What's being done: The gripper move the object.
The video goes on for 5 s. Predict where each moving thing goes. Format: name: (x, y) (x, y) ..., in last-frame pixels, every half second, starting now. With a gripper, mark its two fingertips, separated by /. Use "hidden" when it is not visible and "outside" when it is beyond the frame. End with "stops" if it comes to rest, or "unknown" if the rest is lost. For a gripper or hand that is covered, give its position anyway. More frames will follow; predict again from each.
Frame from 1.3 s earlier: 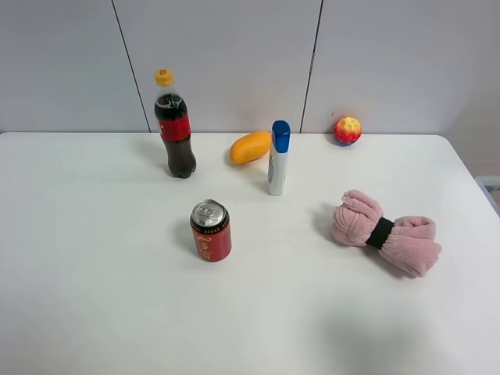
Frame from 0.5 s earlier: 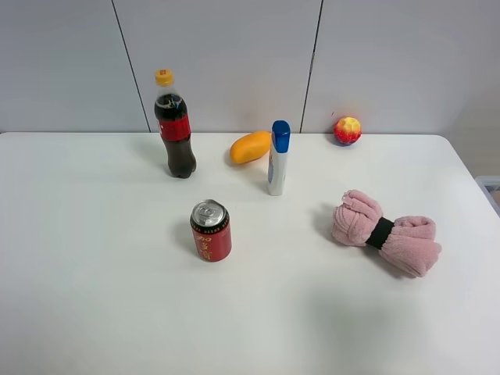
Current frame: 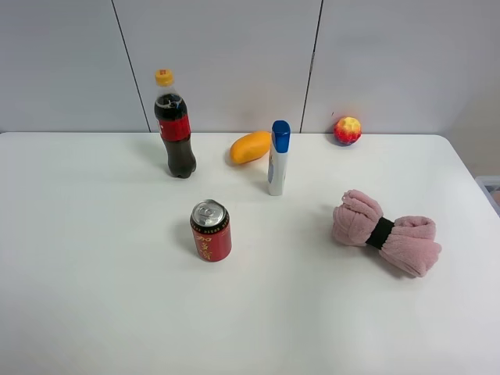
red and yellow ball: (347, 130) (347, 130) (347, 130) (347, 130) (347, 130) (347, 130) (346, 130) (344, 130) (339, 132) (336, 85) (335, 93)
black robot gripper: outside outside outside (341, 141)/(344, 125) (338, 149)/(341, 132) (335, 147)/(340, 132) (327, 142)/(341, 127) (321, 143)/(344, 128) (315, 144)/(341, 131) (313, 92)/(342, 81) (314, 104)/(348, 85)

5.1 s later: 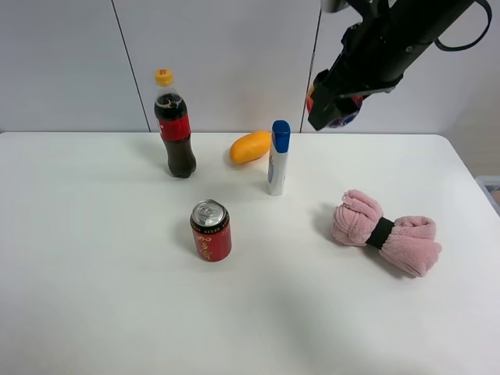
red and yellow ball: (334, 101) (320, 151) (306, 202) (294, 243) (289, 247) stops
black robot gripper: (314, 114)/(350, 92) (303, 168)/(334, 142) (293, 222)/(317, 193) (283, 267)/(303, 234) (279, 273)/(298, 238) (276, 277)/(299, 240) (277, 265)/(304, 234) (282, 197)/(312, 192) (377, 108)/(411, 109) outside outside

